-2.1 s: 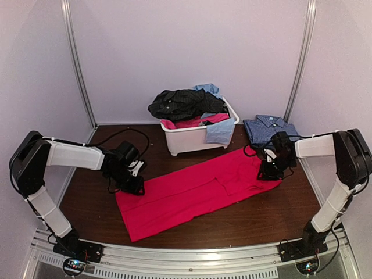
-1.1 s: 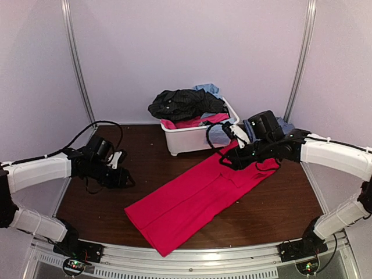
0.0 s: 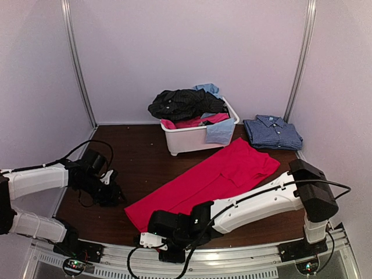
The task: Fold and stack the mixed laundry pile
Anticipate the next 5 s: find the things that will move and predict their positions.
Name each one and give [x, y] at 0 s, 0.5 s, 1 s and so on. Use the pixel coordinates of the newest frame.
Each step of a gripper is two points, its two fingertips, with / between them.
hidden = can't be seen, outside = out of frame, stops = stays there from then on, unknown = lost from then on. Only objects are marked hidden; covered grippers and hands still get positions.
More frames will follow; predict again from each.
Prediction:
red shirt: [199, 195] [199, 195] [199, 195] [199, 195] [199, 195] [205, 190] [213, 186] [217, 182] [220, 178] [222, 177] [223, 176]
robot's left gripper: [119, 204]/[127, 202] [118, 205]/[126, 202] [121, 208]/[128, 206] [120, 210]/[128, 210] [128, 210]/[128, 210] [141, 194]/[141, 194] [165, 178]/[165, 178] [181, 165]/[181, 165] [194, 155]/[194, 155] [201, 152]/[202, 152] [203, 151]/[207, 151]
robot's right gripper: [161, 261]/[162, 251] [165, 260]/[165, 249] [165, 252]/[165, 252] [165, 252]/[165, 252] [165, 247]/[165, 247] [176, 232]/[176, 232] [198, 216]/[198, 216] [217, 200]/[217, 200] [230, 190]/[230, 190] [240, 184]/[240, 184] [242, 187]/[244, 186]

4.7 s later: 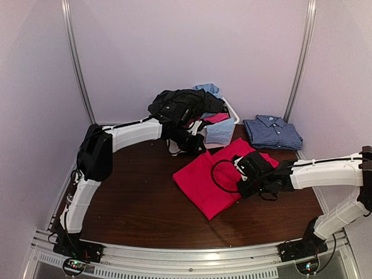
red shirt: [223, 176] [223, 176] [223, 176] [224, 180] [224, 192] [218, 204] [211, 208] [206, 205] stops
robot's left gripper: [204, 152]/[205, 152] [197, 148]/[204, 149] [182, 160]/[186, 162] [189, 185]/[190, 186] [193, 228]/[194, 229] [177, 202]/[180, 204] [150, 179]/[154, 181] [170, 197]/[176, 203] [174, 198]/[180, 206] [173, 202]/[179, 211] [175, 196]/[179, 201]
robot's right gripper: [241, 184]/[241, 184] [243, 181]/[251, 178] [237, 180]/[243, 178] [228, 183]/[233, 183] [241, 178]/[246, 178] [227, 186]/[231, 185] [199, 179]/[202, 178] [220, 169]/[229, 165] [230, 200]/[242, 197] [232, 208]/[243, 206] [226, 196]/[235, 194]

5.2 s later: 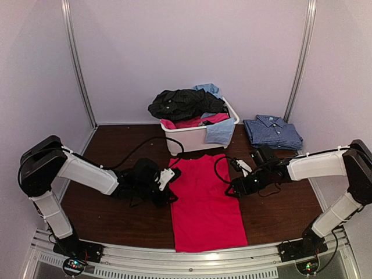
red shirt: [206, 205] [206, 205] [206, 205] [204, 204] [202, 203] [199, 200] stops
robot's left gripper: [173, 195]/[177, 199] [175, 198]/[179, 202] [177, 200]/[178, 201] [176, 198]/[176, 198] [173, 199]/[173, 199] [165, 190]/[170, 194] [131, 156]/[149, 166] [149, 227]/[160, 236] [156, 236]/[162, 239] [162, 239]/[165, 240] [165, 243]/[165, 243]
robot's right gripper: [226, 193]/[235, 191] [229, 197]/[237, 195] [230, 197]/[234, 196] [229, 192]/[229, 192] [225, 197]/[225, 197] [223, 192]/[230, 191] [250, 153]/[264, 151] [236, 226]/[245, 226] [229, 241]/[236, 242] [227, 241]/[232, 242] [226, 246]/[228, 246]

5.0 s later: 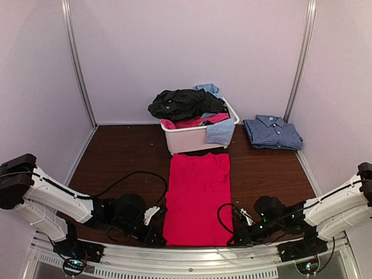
red shirt: [199, 201] [198, 195] [198, 186] [197, 203] [197, 205] [197, 201] [198, 196] [198, 191] stops
robot's left gripper: [165, 243]/[166, 243] [168, 224]/[169, 224] [170, 187]/[171, 187] [171, 207]/[171, 207] [165, 210]/[165, 211] [165, 180]/[165, 180] [169, 176]/[169, 176] [169, 170]/[170, 170] [155, 159]/[164, 159] [180, 169]/[187, 171] [174, 173]/[180, 174]
robot's right gripper: [227, 246]/[228, 246] [229, 227]/[229, 227] [224, 191]/[224, 191] [222, 206]/[222, 206] [225, 216]/[225, 216] [228, 186]/[228, 186] [226, 182]/[226, 182] [223, 170]/[223, 170] [223, 150]/[230, 152] [208, 166]/[213, 168] [208, 171]/[212, 172]

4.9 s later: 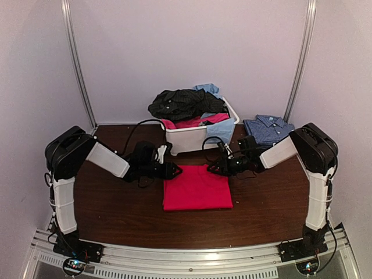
red shirt: [197, 188] [195, 191] [196, 191] [196, 193] [195, 194] [195, 194] [195, 194] [195, 195] [195, 197] [195, 198] [206, 197]
robot's left gripper: [176, 171]/[182, 171] [172, 174]/[180, 177] [176, 200]/[182, 204] [176, 202]/[183, 209] [219, 201]/[222, 210] [226, 207]/[227, 215] [226, 209]/[226, 209] [227, 205]/[227, 206] [227, 212]/[227, 213] [224, 217]/[224, 218] [213, 198]/[217, 212]
robot's right gripper: [208, 169]/[212, 171] [209, 168]/[214, 170] [202, 206]/[207, 208] [219, 189]/[223, 191] [235, 179]/[241, 183] [237, 186]/[243, 190] [232, 189]/[240, 198] [224, 192]/[231, 202] [216, 189]/[220, 197] [213, 185]/[214, 189] [223, 180]/[223, 181]

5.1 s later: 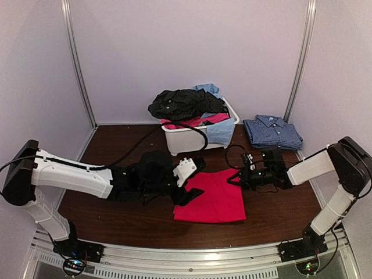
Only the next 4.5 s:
red shirt: [210, 197] [243, 182] [245, 177] [208, 196] [205, 198] [196, 200] [187, 202] [183, 203] [177, 202] [176, 202]
robot's left gripper: [195, 178]/[204, 193] [168, 164]/[184, 179] [138, 151]/[158, 161] [127, 162]/[145, 166] [204, 180]/[211, 188] [187, 200]/[192, 208] [210, 189]/[215, 205] [211, 195]/[218, 209] [200, 201]/[201, 201] [205, 191]/[210, 194]
robot's right gripper: [228, 181]/[228, 181] [264, 144]/[264, 144] [223, 187]/[223, 186] [172, 187]/[182, 185] [235, 163]/[242, 166] [244, 171]/[251, 175] [244, 178]/[249, 182] [246, 177]/[252, 182] [244, 179]/[250, 184] [235, 182]/[240, 187]

